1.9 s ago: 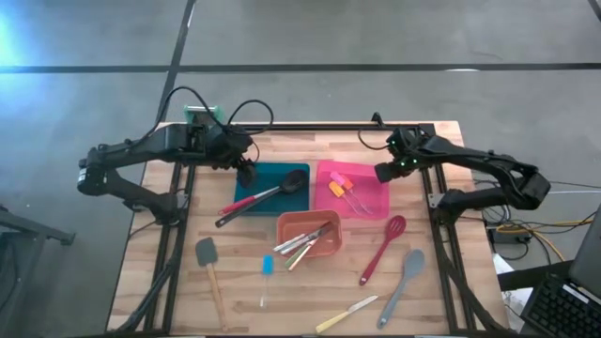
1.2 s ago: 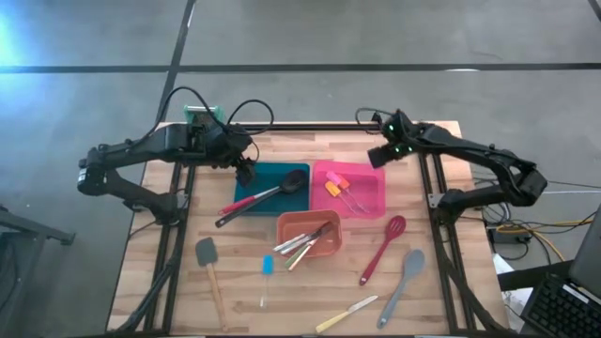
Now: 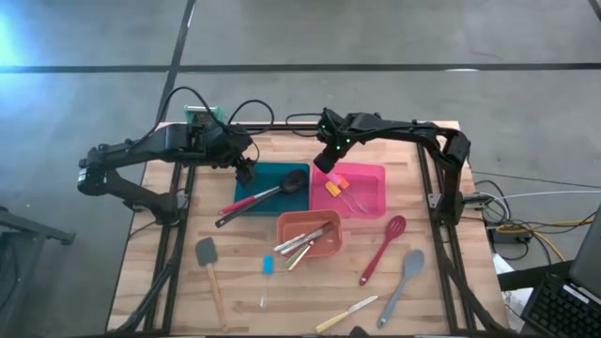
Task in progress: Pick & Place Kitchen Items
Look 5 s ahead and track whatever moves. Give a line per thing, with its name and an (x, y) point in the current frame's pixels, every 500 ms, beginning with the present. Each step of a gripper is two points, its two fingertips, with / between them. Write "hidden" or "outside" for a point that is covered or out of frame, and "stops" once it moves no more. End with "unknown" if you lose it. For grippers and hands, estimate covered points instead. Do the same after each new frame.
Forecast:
robot's right gripper: (325, 161)/(325, 161) (323, 164)/(323, 164) (355, 155)/(355, 155) (399, 184)/(399, 184) (392, 196)/(392, 196) (383, 197)/(383, 197) (387, 180)/(387, 180) (388, 193)/(388, 193) (388, 226)/(388, 226) (403, 266)/(403, 266) (393, 261)/(394, 261)

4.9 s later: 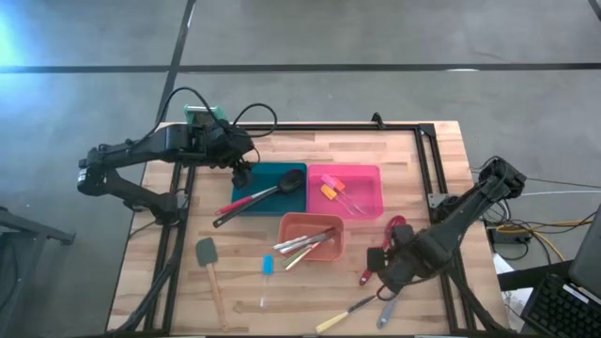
red slotted spoon: (384, 248) (384, 248) (384, 248) (384, 248) (392, 243) (401, 238) (397, 219) (373, 179) (353, 146) (344, 125) (332, 117)
robot's left gripper: (246, 147)/(253, 162) (246, 147)/(253, 163) (246, 147)/(253, 163) (246, 147)/(254, 162) (247, 149)/(254, 164) (247, 149)/(254, 164) (248, 151)/(258, 164) (266, 152)/(276, 165) (290, 158)/(298, 171) (310, 154)/(320, 166) (318, 147)/(328, 159)
robot's right gripper: (395, 263)/(395, 263) (381, 252)/(391, 253) (380, 249)/(394, 252) (379, 241)/(391, 244) (387, 239)/(389, 239) (399, 238)/(401, 239) (405, 219)/(407, 219) (372, 173)/(374, 173) (353, 145)/(354, 145) (342, 120)/(343, 119) (330, 116)/(331, 115)

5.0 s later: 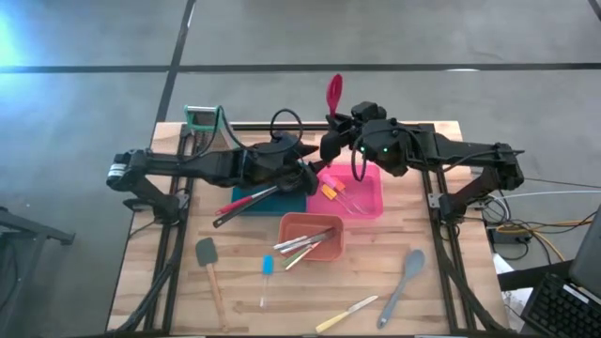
red slotted spoon: (332, 117) (331, 116) (328, 116) (326, 118) (314, 119) (268, 145) (258, 180) (259, 191) stops
robot's left gripper: (318, 147)/(328, 159) (322, 147)/(333, 158) (322, 137)/(333, 148) (328, 141)/(331, 144) (299, 140)/(302, 143) (244, 167)/(245, 169) (238, 193)/(239, 194) (242, 203)/(245, 203) (252, 200)/(254, 200) (256, 201)/(259, 201) (255, 203)/(264, 200)
robot's right gripper: (330, 116)/(331, 115) (325, 117)/(326, 116) (323, 118)/(324, 118) (323, 118)/(324, 117) (340, 113)/(348, 106) (377, 130)/(387, 125) (372, 137)/(380, 132) (371, 139)/(380, 134) stops

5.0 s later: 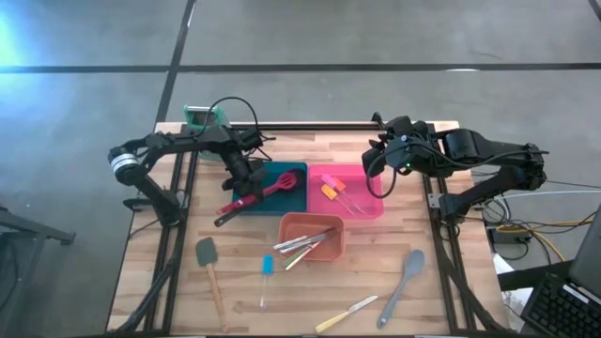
robot's left gripper: (255, 203)/(264, 200) (253, 196)/(262, 197) (247, 179)/(257, 184) (256, 142)/(267, 150) (255, 177)/(268, 186) (265, 233)/(277, 242) (263, 247)/(274, 258) (263, 256)/(273, 266) (261, 259)/(271, 268) (263, 260)/(272, 270) (267, 256)/(277, 267)
robot's right gripper: (371, 141)/(378, 137) (371, 141)/(378, 137) (371, 141)/(379, 137) (371, 143)/(378, 139) (370, 145)/(378, 140) (384, 150)/(391, 144) (385, 150)/(392, 144) (385, 149)/(392, 143) (384, 151)/(392, 144) stops

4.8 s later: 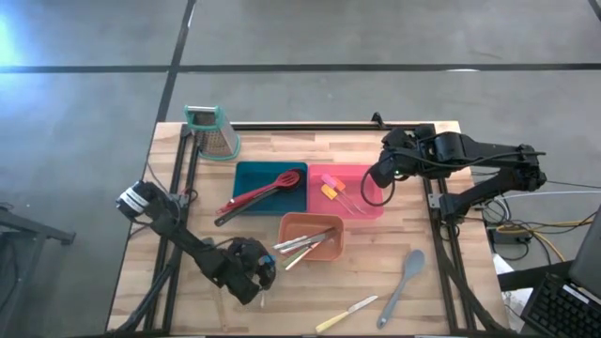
blue spatula with clear handle: (266, 277) (261, 277) (257, 276) (250, 274) (248, 273) (249, 274) (249, 275) (251, 277) (255, 278) (261, 278) (266, 277)
robot's left gripper: (265, 255)/(274, 264) (266, 257)/(275, 270) (257, 255)/(264, 267) (259, 261)/(261, 266) (256, 262)/(261, 276) (260, 269)/(265, 284) (261, 280)/(261, 281) (259, 279)/(261, 283) (260, 282)/(265, 293) (254, 279)/(260, 288) (253, 280)/(259, 287)

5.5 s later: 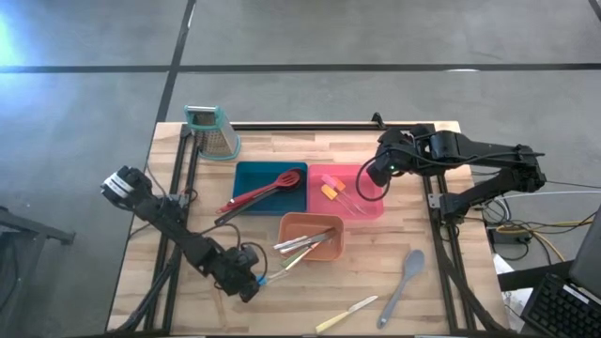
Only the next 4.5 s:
robot's left gripper: (252, 278)/(257, 286) (257, 283)/(264, 294) (256, 284)/(263, 294) (269, 280)/(279, 290) (269, 286)/(280, 295) (265, 287)/(277, 295) (266, 292)/(278, 301) (264, 292)/(275, 301) (265, 292)/(277, 301) (268, 294)/(279, 303)

